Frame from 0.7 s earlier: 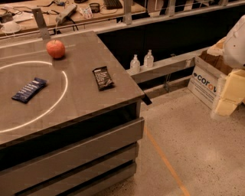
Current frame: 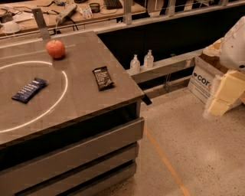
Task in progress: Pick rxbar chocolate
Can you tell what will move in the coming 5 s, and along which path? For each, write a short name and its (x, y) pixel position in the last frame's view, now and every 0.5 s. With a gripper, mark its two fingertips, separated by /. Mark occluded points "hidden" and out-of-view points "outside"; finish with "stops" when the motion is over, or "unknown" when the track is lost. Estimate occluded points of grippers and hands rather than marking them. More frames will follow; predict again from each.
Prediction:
robot gripper: (208, 116)/(204, 52) (185, 114)/(190, 51) (161, 113)/(175, 50) (152, 112)/(169, 52) (126, 110)/(154, 60) (102, 103)/(135, 60) (91, 95)/(127, 59) (86, 87)/(124, 56) (84, 84)/(123, 58) (84, 85)/(120, 63) (88, 82)/(112, 68)

